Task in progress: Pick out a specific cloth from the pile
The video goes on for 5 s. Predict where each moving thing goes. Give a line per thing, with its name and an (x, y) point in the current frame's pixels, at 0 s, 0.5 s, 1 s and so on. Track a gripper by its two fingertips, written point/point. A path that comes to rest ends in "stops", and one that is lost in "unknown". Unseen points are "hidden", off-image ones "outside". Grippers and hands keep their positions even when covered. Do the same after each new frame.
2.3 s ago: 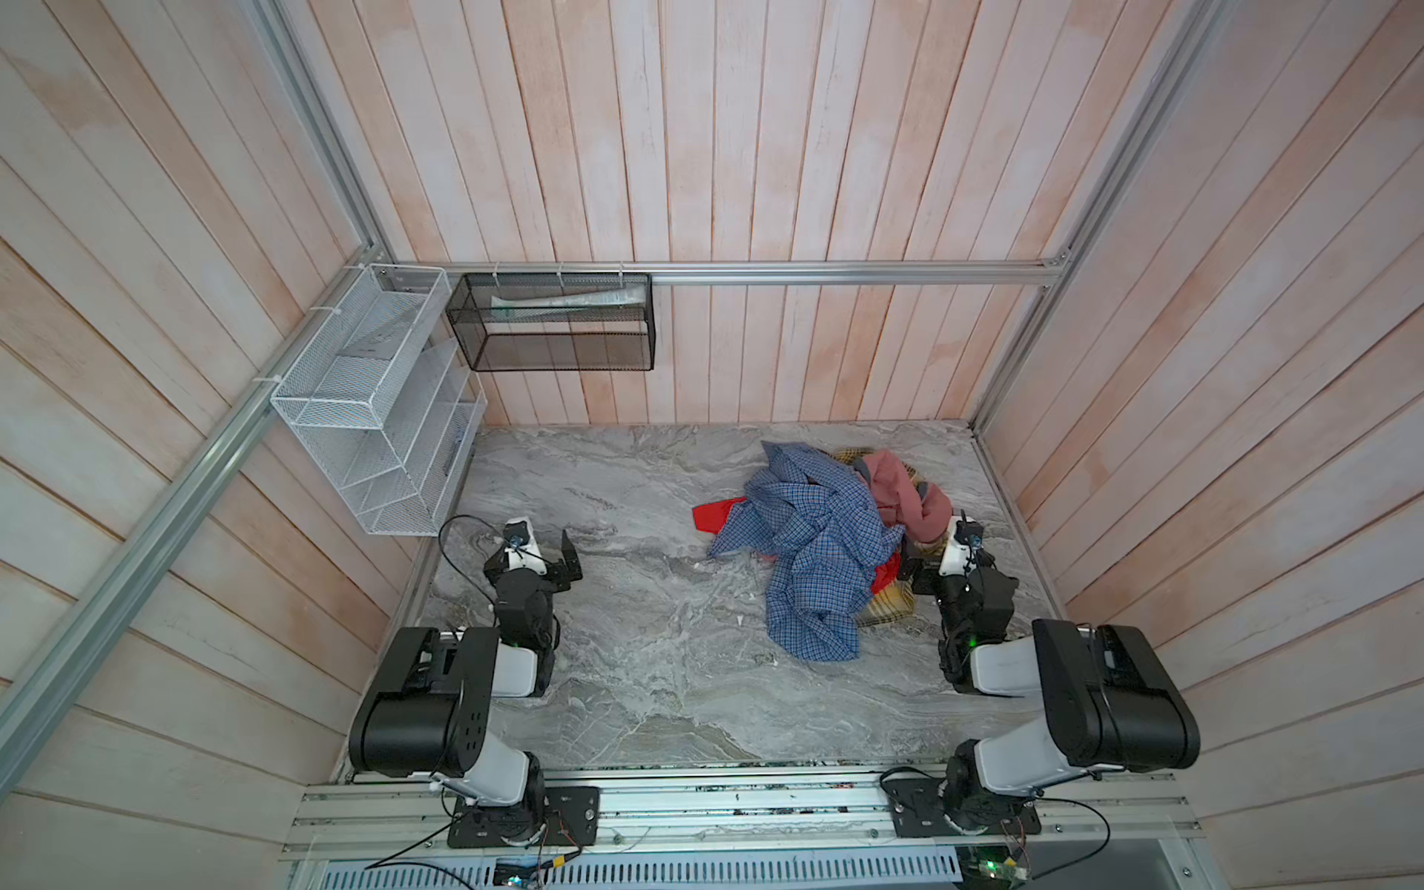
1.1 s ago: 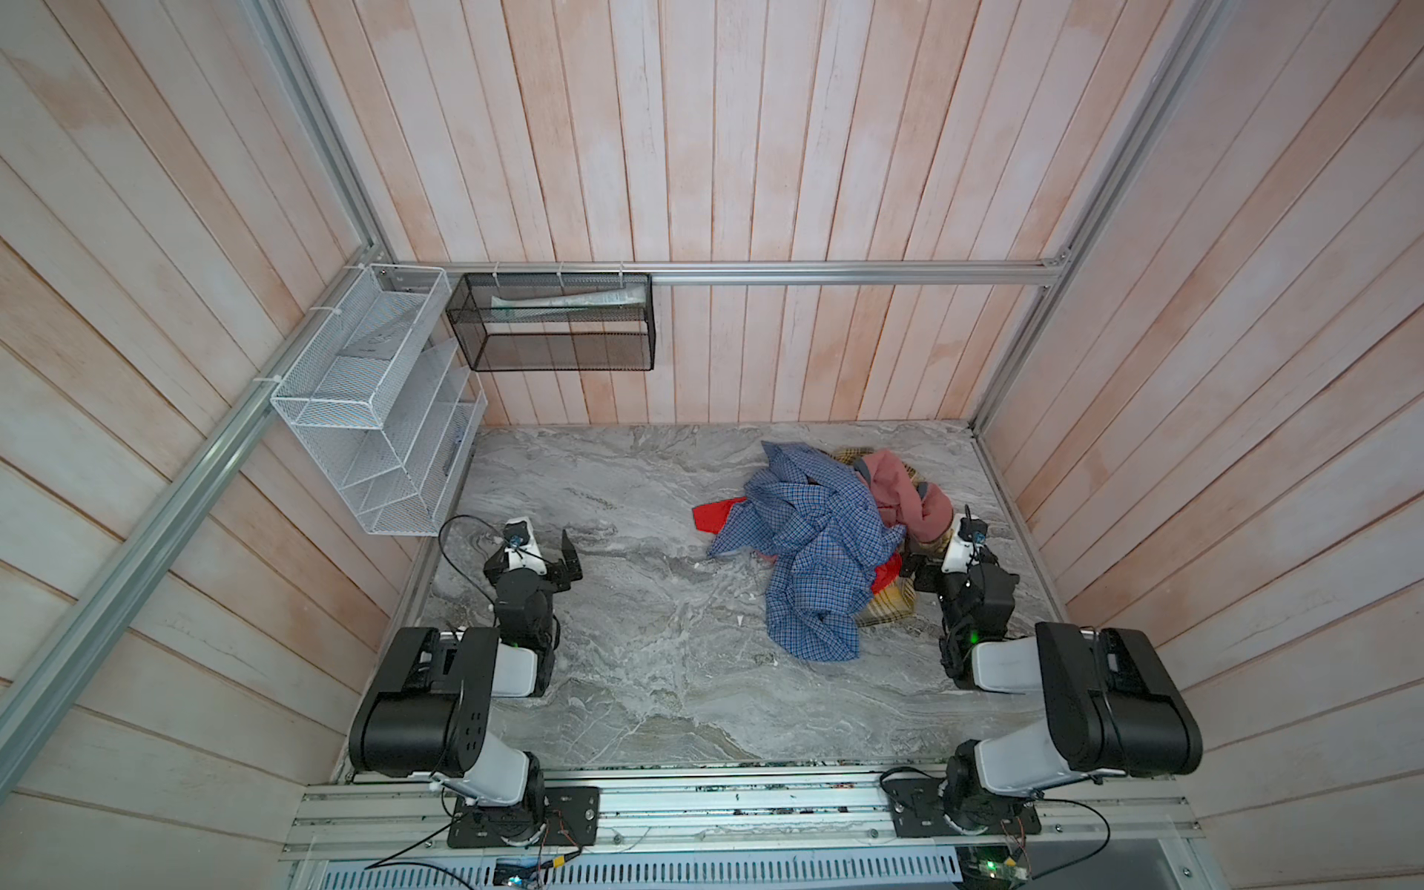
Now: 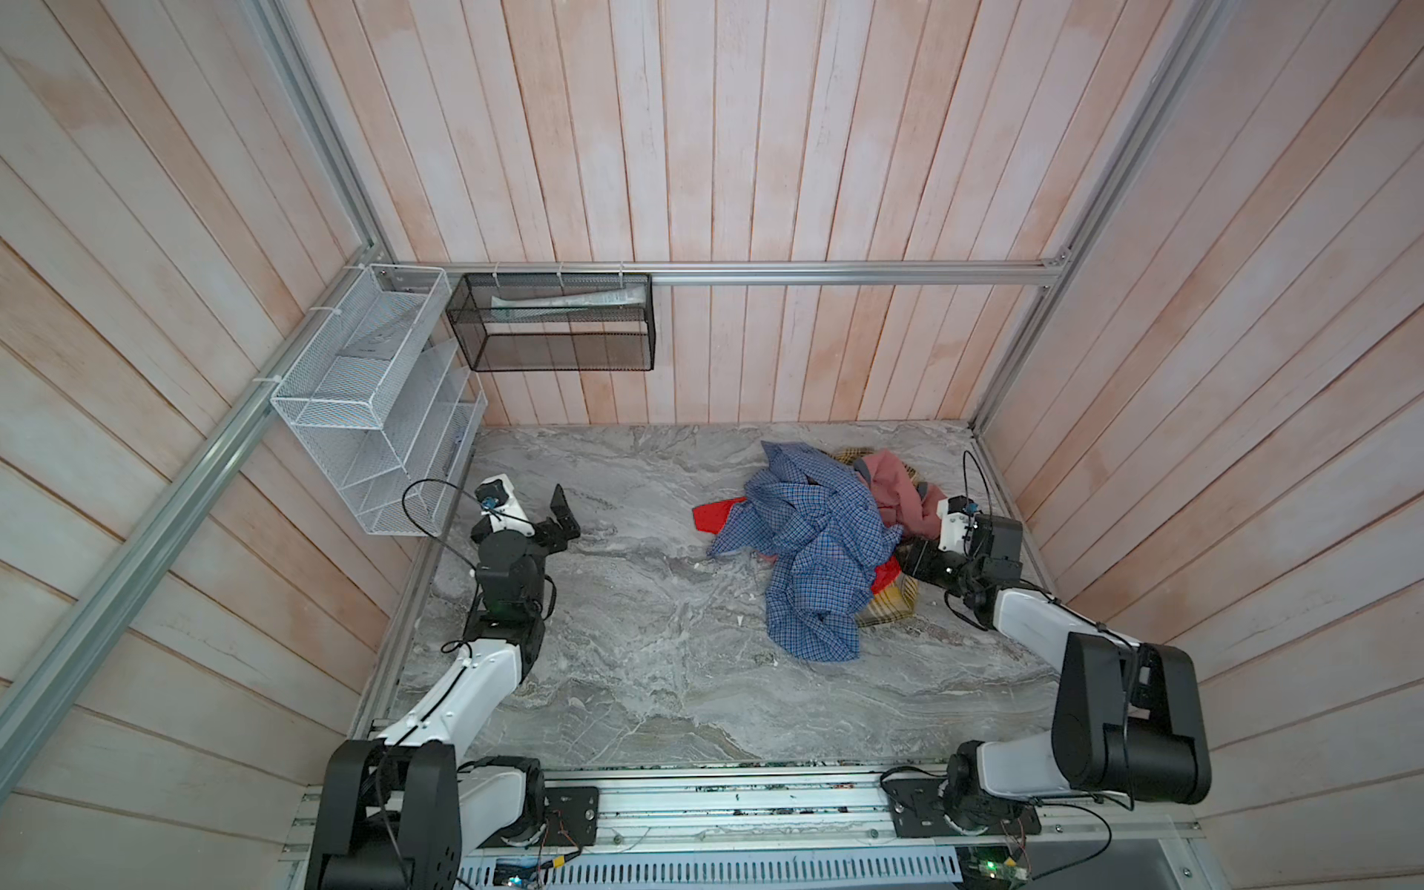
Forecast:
red cloth: (810, 543) (810, 543) (810, 543) (824, 546) (854, 547) (863, 541) (868, 554) (878, 558) (888, 563) stops
blue checked shirt: (812, 543) (812, 543) (812, 543) (817, 546) (814, 561) (759, 581) stops
light pink cloth: hidden hidden hidden (854, 489) (848, 501) (801, 523) stops
dusty rose cloth: (899, 496) (895, 494) (893, 492) (896, 483) (890, 474) (872, 478) (879, 487) stops
robot's left gripper: (504, 504)/(559, 489) (556, 543)/(608, 532) (558, 550)/(609, 538) (558, 552)/(609, 539) (563, 559)/(613, 546) (566, 565)/(616, 552) stops
robot's right gripper: (893, 545)/(911, 552) (881, 554)/(897, 560) (881, 555)/(883, 556) (893, 528)/(893, 528) (897, 490)/(897, 490) (879, 490)/(879, 490) (847, 517)/(851, 518) (860, 525)/(900, 534) (865, 554)/(904, 562) (857, 551)/(893, 556) (863, 567)/(870, 568)

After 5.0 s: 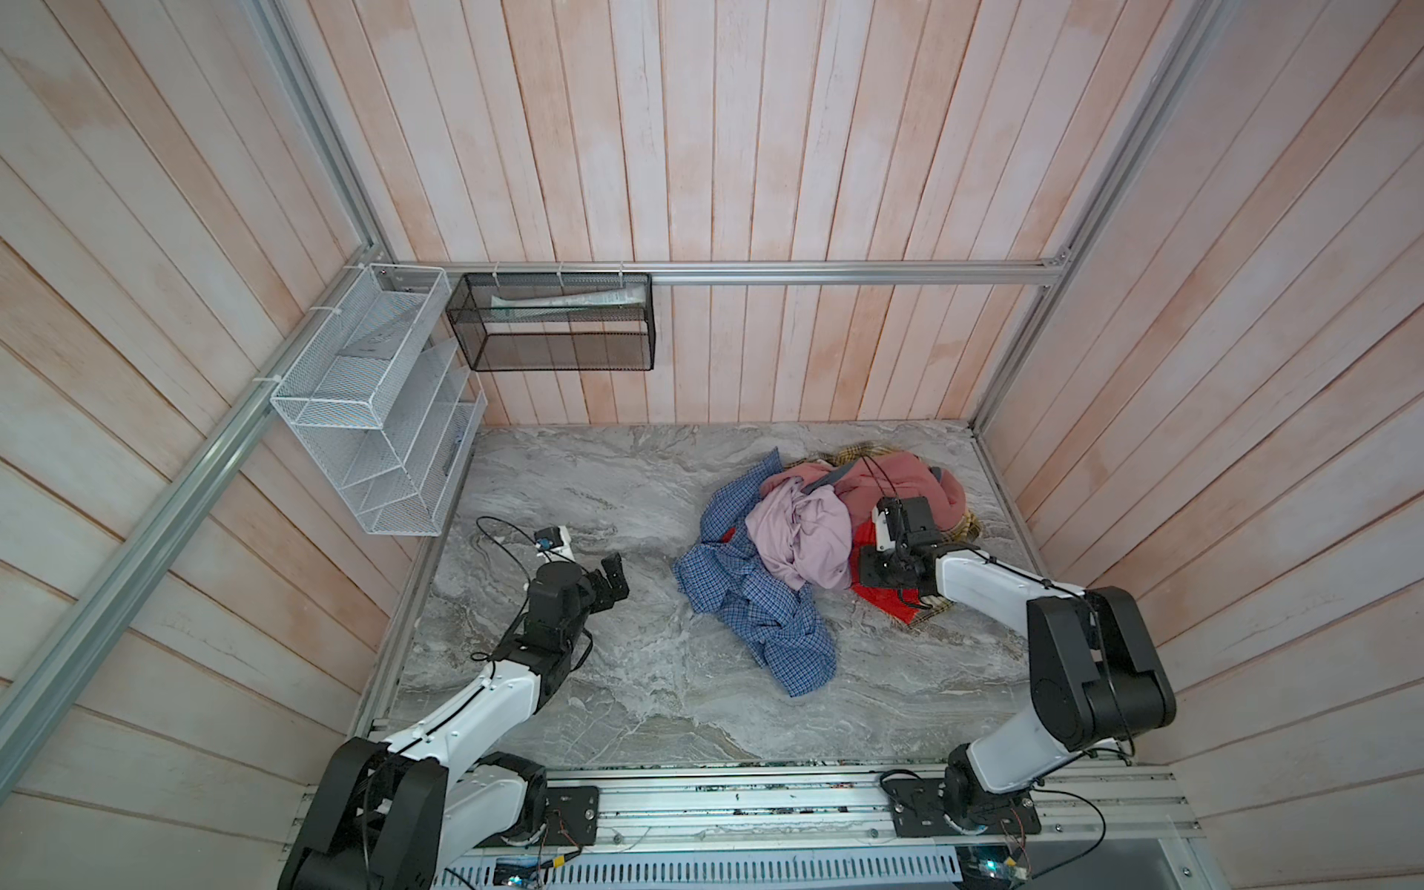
red cloth: (886, 570) (881, 558) (894, 518) (862, 479) (829, 440) (797, 400) (662, 469) (574, 527) (565, 557) (581, 567) (587, 570)
light pink cloth: (799, 534) (794, 534) (785, 545) (777, 547) (769, 550) stops
dusty rose cloth: (883, 489) (872, 492) (857, 510) (861, 511) (866, 512) stops
robot's left gripper: (568, 571)/(618, 557) (568, 571)/(618, 557) (570, 572)/(619, 558) (571, 572)/(619, 558) (571, 574)/(621, 560) (577, 551)/(627, 542) (566, 527)/(616, 525) (482, 581)/(531, 554) (481, 590)/(530, 551) (488, 583)/(539, 547) (535, 581)/(587, 557)
robot's right gripper: (863, 567)/(870, 568) (873, 536)/(874, 536) (897, 485)/(898, 486) (929, 425)/(931, 426) (913, 378)/(914, 378) (824, 374)/(825, 374) (653, 433)/(653, 433) (572, 505)/(573, 504) (561, 559)/(566, 556) (582, 558)/(619, 528) (628, 559)/(658, 535)

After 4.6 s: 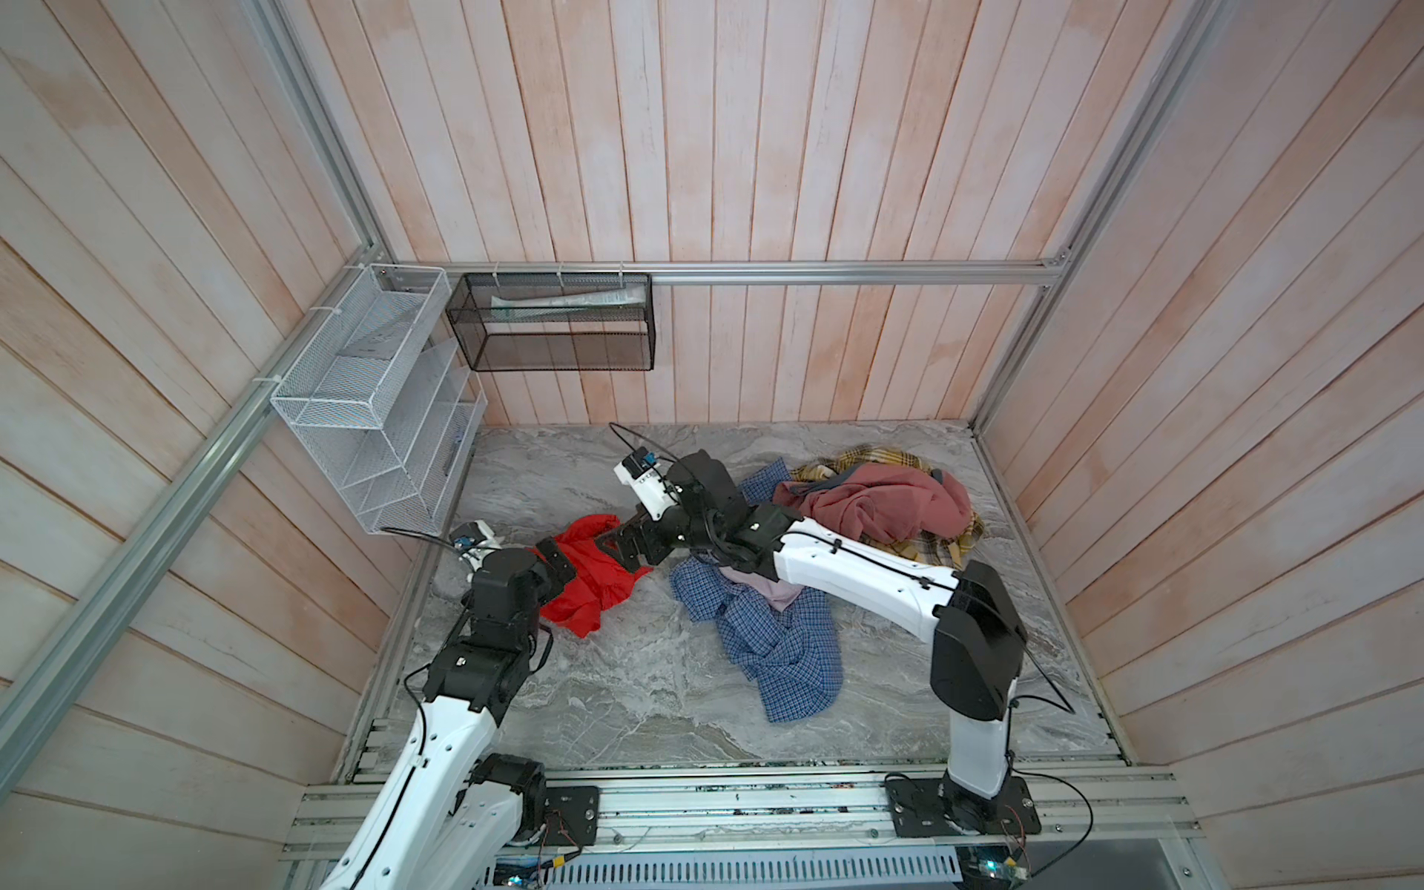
red cloth: (585, 570) (587, 570) (587, 572) (578, 563) (576, 554) (578, 548) stops
blue checked shirt: (768, 607) (768, 607) (772, 607) (792, 607) stops
robot's left gripper: (500, 576)/(551, 542) (541, 581)/(593, 558) (543, 598)/(586, 572) (547, 585)/(584, 566) (557, 569)/(582, 558) (562, 559)/(595, 546) (550, 559)/(593, 540) (534, 548)/(585, 527) (509, 552)/(564, 531) (504, 544)/(561, 525) (497, 544)/(555, 527)
robot's right gripper: (596, 542)/(634, 512) (630, 572)/(657, 550) (674, 597)/(685, 592) (716, 597)/(726, 593) (707, 586)/(728, 576) (729, 531)/(755, 516) (855, 511)/(902, 502) (894, 540)/(949, 539) (916, 545)/(973, 552) (916, 551)/(970, 558) (909, 539)/(961, 544)

